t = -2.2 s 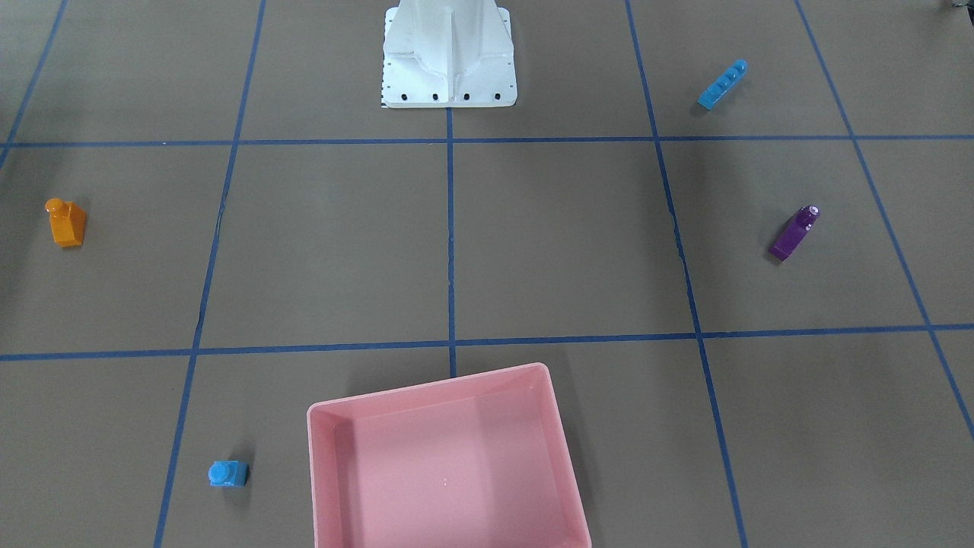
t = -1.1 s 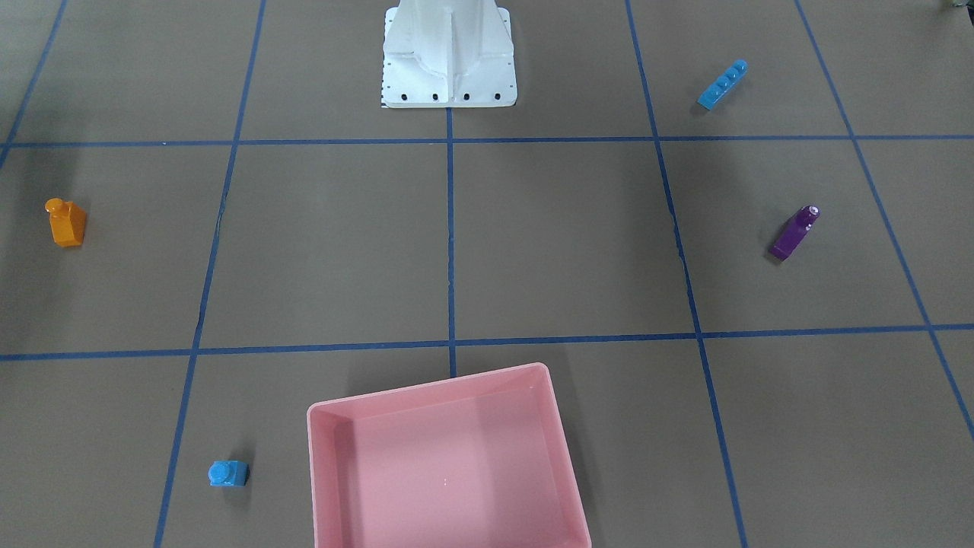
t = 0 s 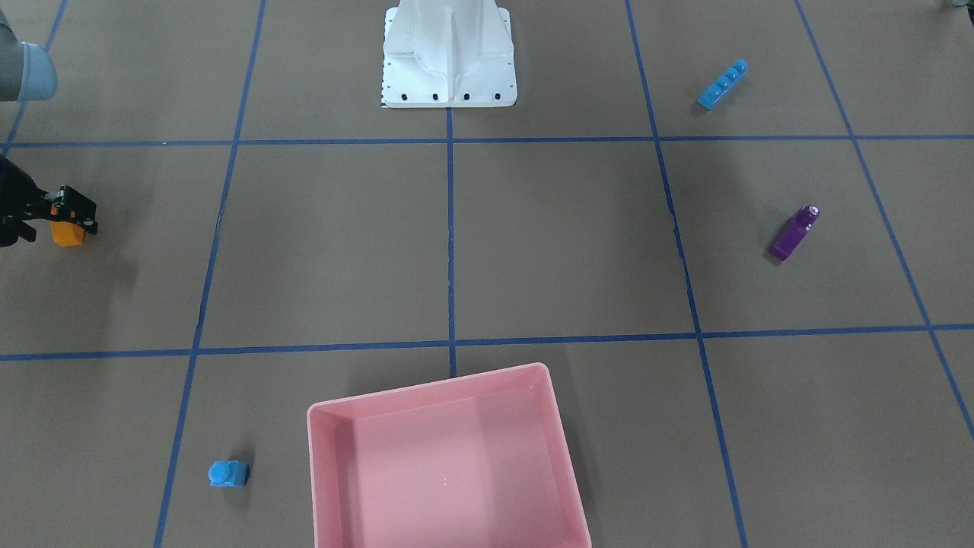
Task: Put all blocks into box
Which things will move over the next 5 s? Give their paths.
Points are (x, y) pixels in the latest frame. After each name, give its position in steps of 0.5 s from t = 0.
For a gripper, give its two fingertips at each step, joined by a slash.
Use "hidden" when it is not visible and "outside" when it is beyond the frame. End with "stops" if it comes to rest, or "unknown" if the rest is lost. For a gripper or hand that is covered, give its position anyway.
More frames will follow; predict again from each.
orange block: (65, 222) (65, 222) (68, 222) (70, 222) (34, 232) (82, 252) (159, 289) (253, 341) (303, 378) (335, 411) (379, 441)
robot's left gripper: outside outside outside outside/(954, 201) (935, 219)/(875, 200) (868, 222)/(815, 201) (842, 235)/(791, 215) (839, 245)/(791, 225) (827, 243)/(787, 227) (810, 238)/(791, 232) (791, 217)/(773, 211)
robot's right gripper: (92, 233)/(35, 239) (81, 216)/(27, 223) (76, 222)/(55, 225) (68, 214)/(48, 218) (43, 227)/(22, 230) (94, 246)/(70, 247) (199, 283)/(174, 283) (296, 343)/(267, 343) (315, 361)/(285, 361) (343, 394)/(313, 396) (404, 440)/(375, 445)

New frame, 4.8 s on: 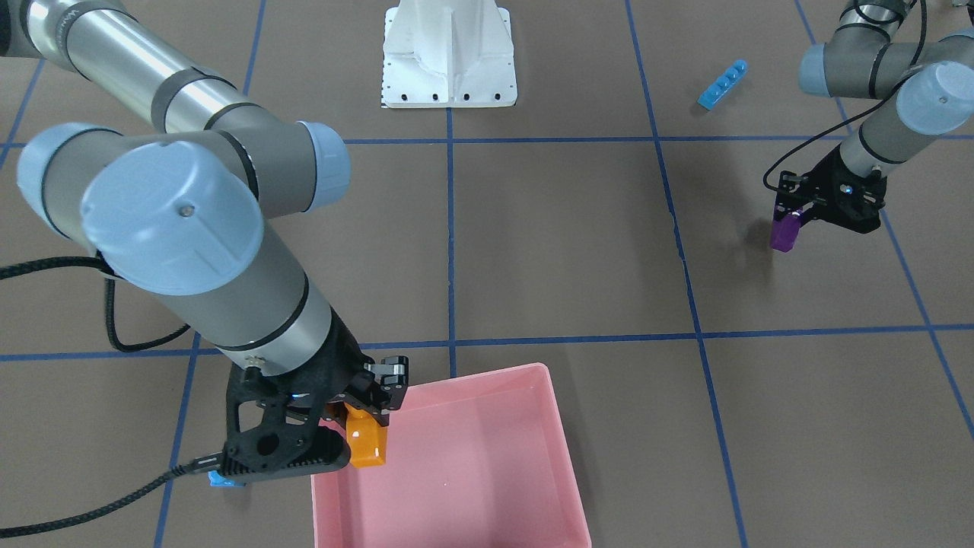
orange block: (365, 435) (401, 451) (436, 467) stops
purple block: (788, 227) (768, 221) (748, 214) (670, 290) (578, 387) (514, 469) (509, 489) (505, 493) (501, 494) (495, 493) (489, 492)
small blue block: (228, 473) (228, 473) (228, 473) (228, 473) (228, 473) (228, 473) (228, 473) (226, 472) (232, 477) (254, 493) (276, 509)
robot's left gripper: (796, 226)/(778, 219) (789, 212)/(768, 207) (771, 211)/(749, 206) (682, 246)/(659, 244) (577, 353)/(553, 355) (520, 452)/(495, 458) (516, 476)/(491, 482) (517, 478)/(493, 485) (519, 476)/(489, 484) (532, 455)/(462, 473) (638, 363)/(564, 370)
robot's right gripper: (383, 422)/(353, 426) (424, 466)/(397, 472) (442, 461)/(374, 473) (338, 423)/(254, 442) (204, 421)/(120, 449) (198, 433)/(122, 462) (238, 457)/(169, 482) (252, 462)/(190, 483) (234, 473)/(206, 481) (218, 499)/(190, 507) (270, 513)/(240, 518)

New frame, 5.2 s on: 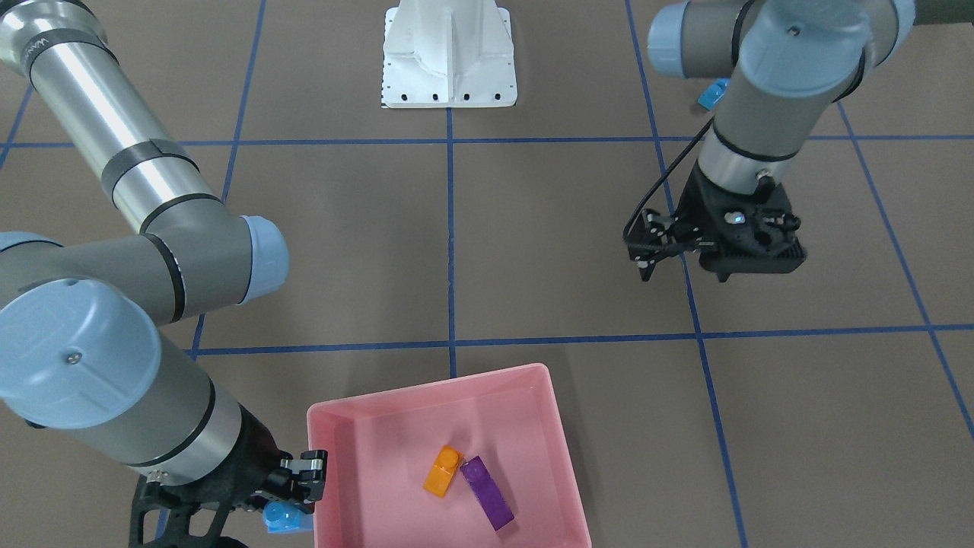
small blue block: (286, 516) (356, 485) (373, 477) (359, 484) stops
long blue block: (723, 84) (723, 84) (723, 84) (723, 84) (723, 84) (723, 84) (722, 84) (717, 85) (716, 78) (712, 67) (708, 55)
robot's left gripper: (704, 293)/(632, 292) (797, 187)/(731, 183) (789, 136)/(732, 127) (762, 107)/(712, 95) (761, 84)/(715, 72) (746, 81)/(701, 70) (743, 86)/(700, 76) (735, 89)/(700, 81) (722, 85)/(706, 81) (721, 59)/(704, 54) (702, 59)/(686, 53)
robot's right gripper: (304, 506)/(273, 511) (382, 479)/(355, 483) (400, 470)/(374, 475) (414, 471)/(349, 480) (390, 440)/(307, 445) (309, 361)/(219, 369) (212, 314)/(120, 326) (136, 296)/(39, 312) (23, 284)/outside outside outside

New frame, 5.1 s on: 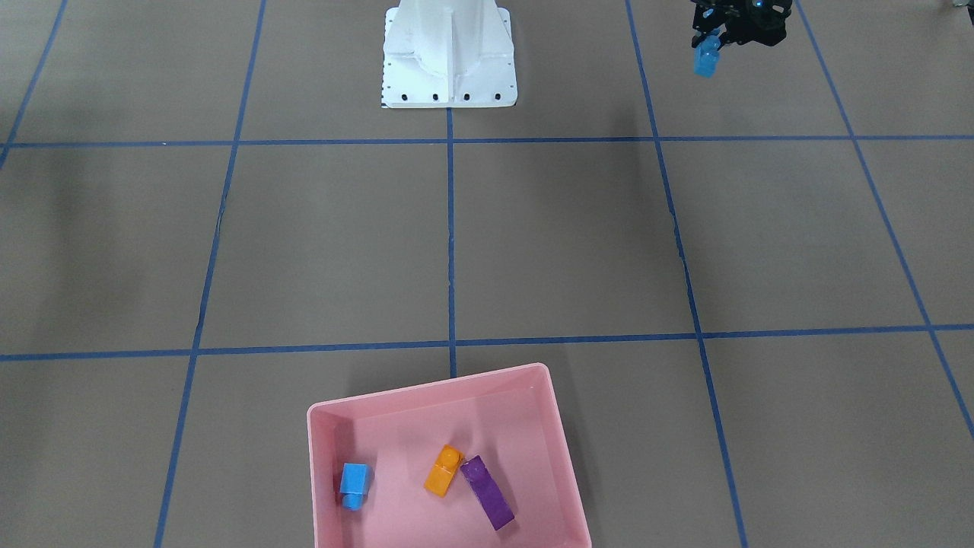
orange block: (443, 470) (443, 470) (443, 470) (443, 470) (443, 470) (443, 470) (442, 463) (442, 455) (438, 446) (434, 436) (429, 426)
long blue block: (708, 53) (641, 165) (575, 276) (508, 387) (497, 458) (487, 524) (480, 523) (473, 522) (461, 520) (444, 515) (429, 511)
robot's left gripper: (699, 64)/(683, 57) (692, 124)/(674, 117) (623, 220)/(600, 216) (507, 382)/(479, 384) (478, 488)/(449, 494) (489, 520)/(460, 526) (478, 511)/(450, 517) (492, 509)/(448, 519) (504, 499)/(430, 515) (483, 492)/(405, 504) (533, 434)/(462, 443)

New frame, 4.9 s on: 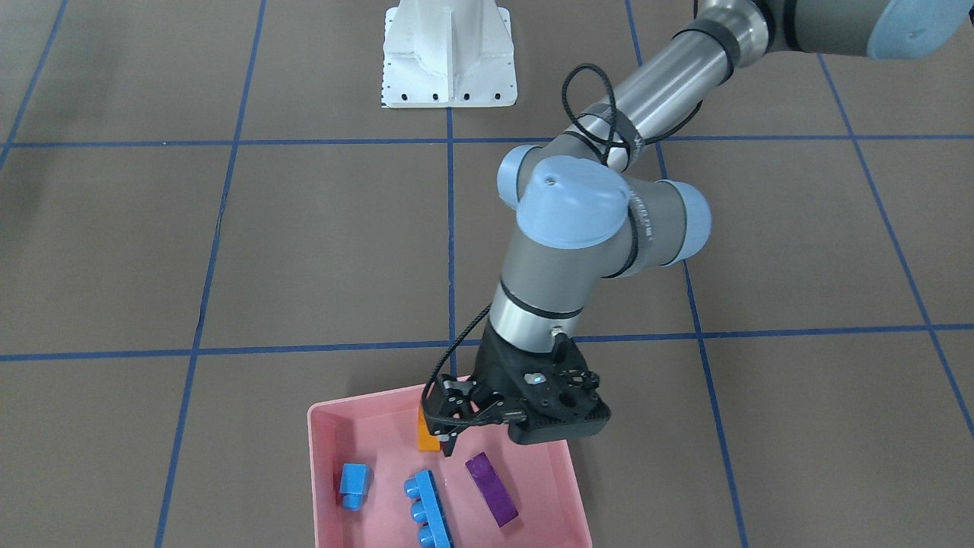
green block: hidden hidden hidden (112, 378) (237, 454) (289, 456) (340, 458) (385, 460) stops
robot's left gripper: (520, 442)/(447, 452) (655, 380)/(594, 384) (839, 322)/(772, 319) outside/(900, 269) outside/(947, 239) outside/(964, 226) outside outside outside outside outside
robot's right gripper: outside outside outside (149, 374)/(117, 381) (293, 452)/(263, 459) (382, 460)/(352, 467) (398, 462)/(328, 478) (278, 422)/(183, 454) (42, 334)/outside outside outside

